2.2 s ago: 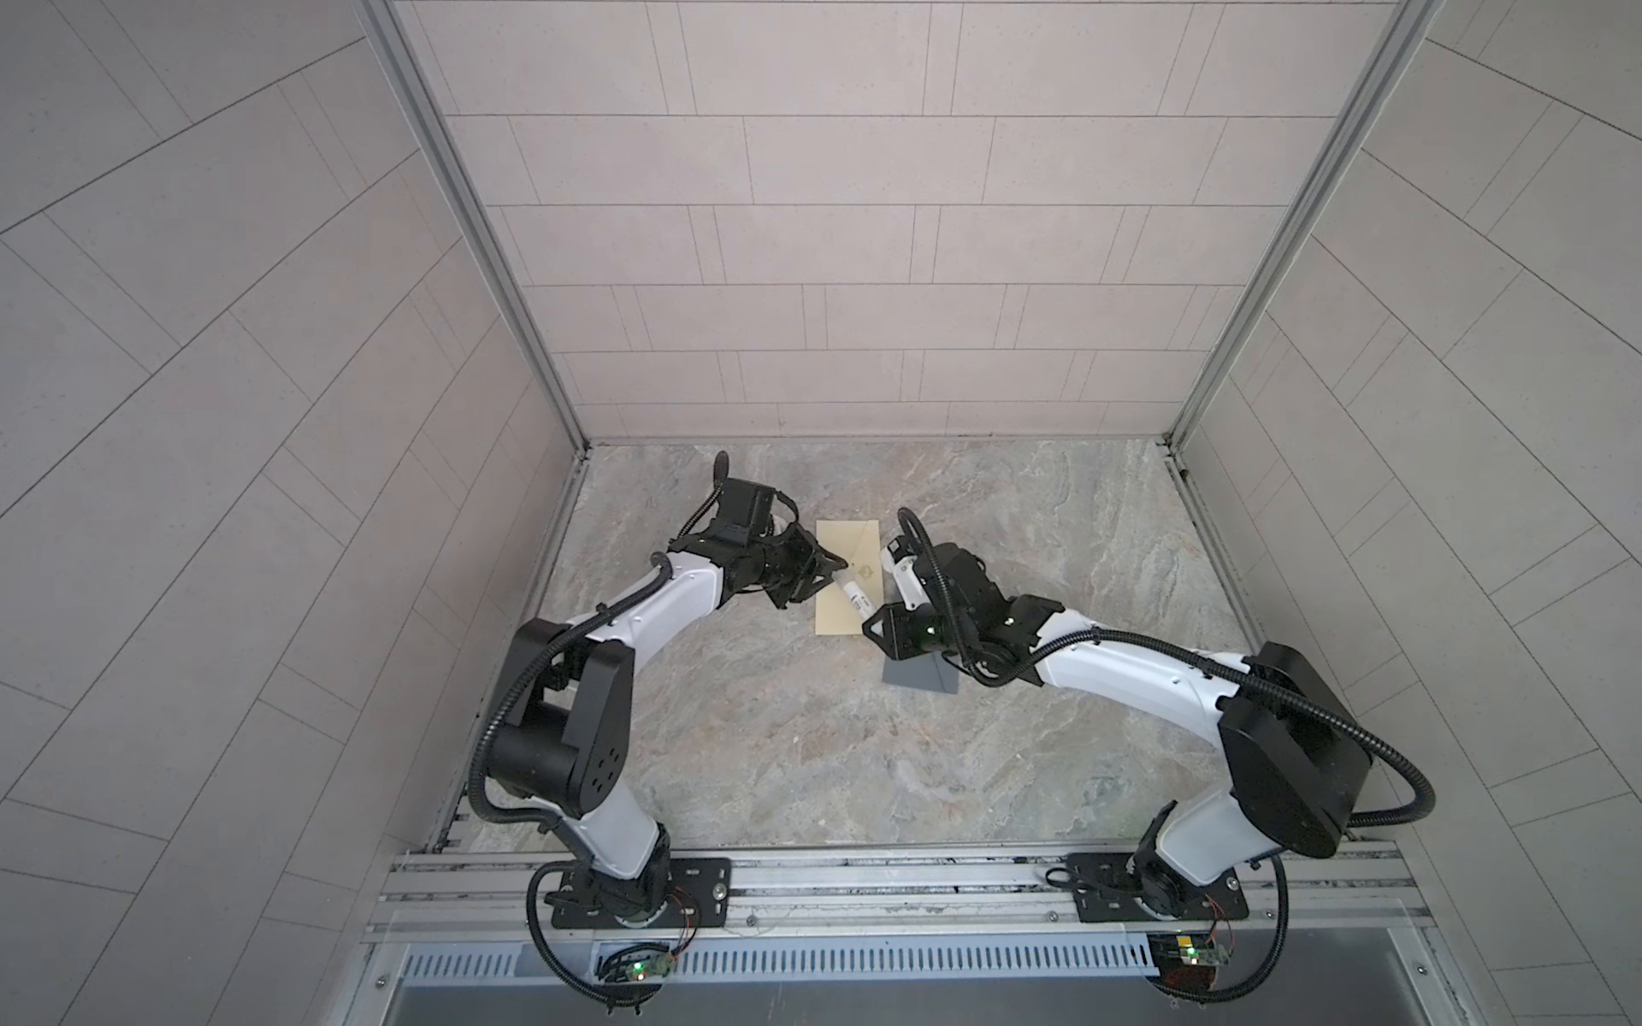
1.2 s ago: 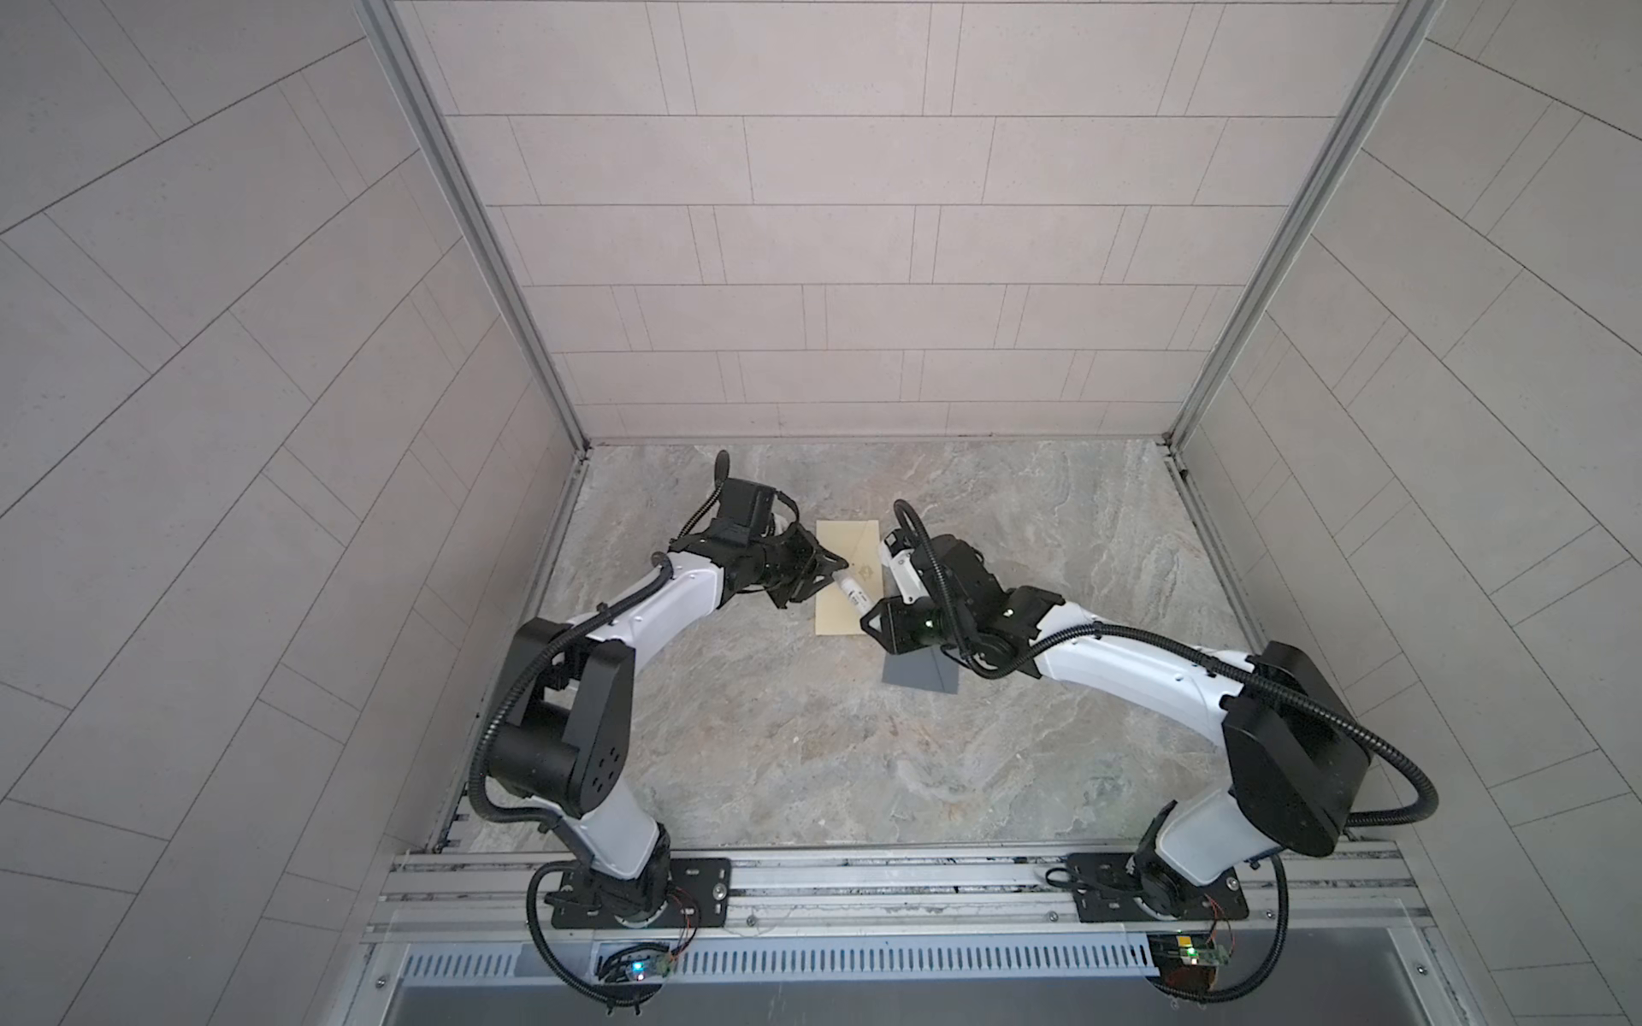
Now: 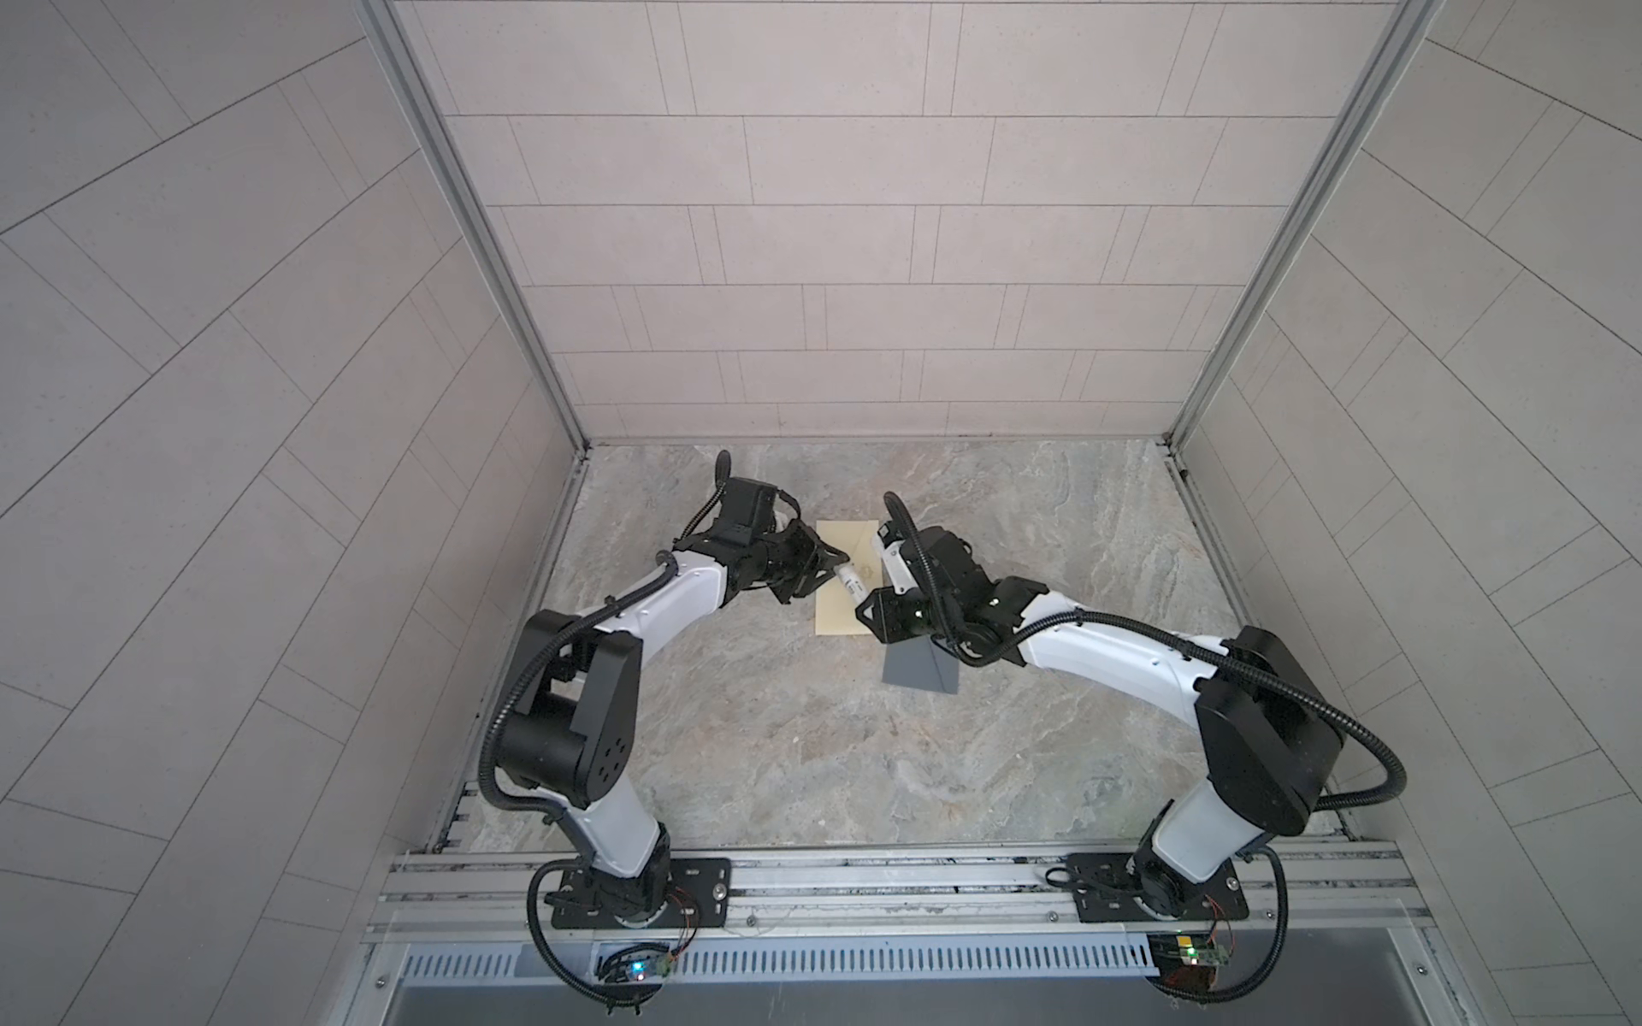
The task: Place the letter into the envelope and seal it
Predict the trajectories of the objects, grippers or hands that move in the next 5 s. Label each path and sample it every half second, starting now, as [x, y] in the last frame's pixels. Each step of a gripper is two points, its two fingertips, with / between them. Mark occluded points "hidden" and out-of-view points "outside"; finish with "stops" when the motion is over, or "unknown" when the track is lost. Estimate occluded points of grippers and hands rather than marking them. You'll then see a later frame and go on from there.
white glue stick: [854, 585] [867, 592] [880, 600] [882, 595] [877, 587] [899, 578] [929, 569] hidden hidden [890, 595] [890, 595]
left gripper: [844, 564]/[852, 557] [853, 557]/[860, 548] [861, 549]/[869, 540] [869, 554]/[877, 544] [869, 556]/[877, 546] [850, 554]/[858, 544] [799, 561]/[806, 551] [720, 589]/[728, 579] [701, 612]/[709, 601] [703, 616]/[711, 605] [675, 616]/[663, 610]
right gripper: [854, 608]/[872, 595] [867, 614]/[885, 601] [880, 621]/[898, 608] [882, 617]/[900, 604] [877, 610]/[895, 597] [896, 600]/[915, 589] [925, 598]/[943, 590] [918, 612]/[930, 605] [886, 606]/[900, 601] [885, 609]/[901, 600] [1009, 624]/[1034, 616]

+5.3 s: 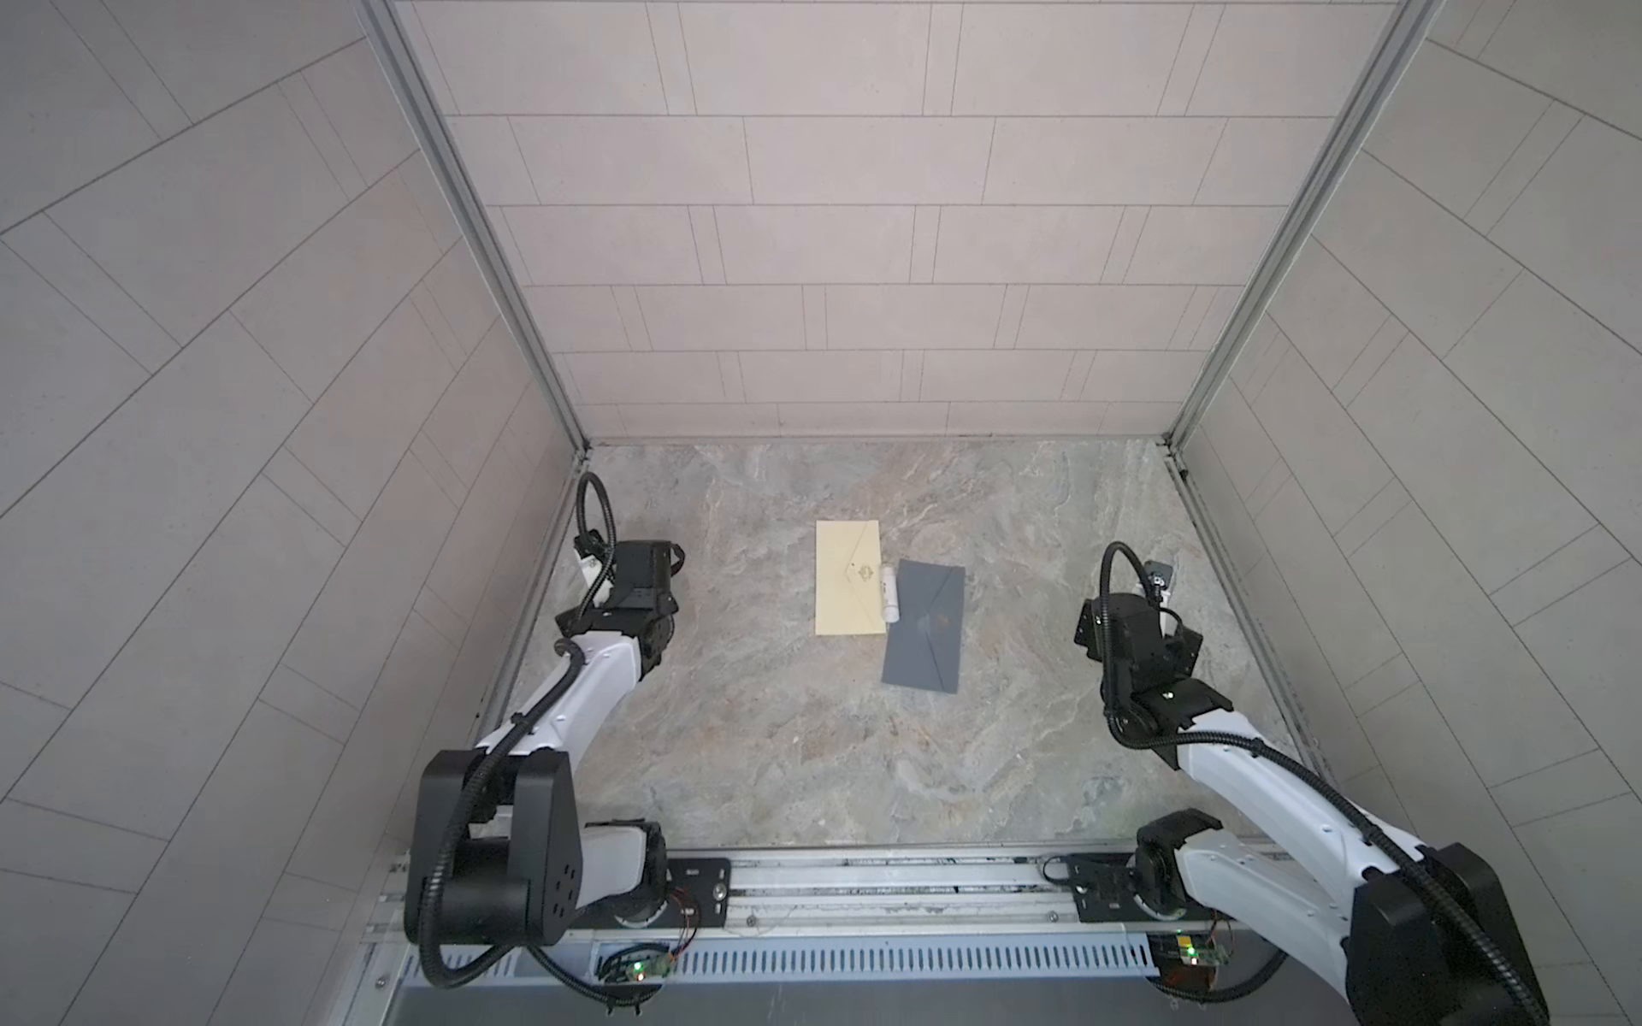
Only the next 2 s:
left gripper: [657, 616]/[631, 613] [675, 617]/[643, 614] [685, 613]/[649, 610] stops

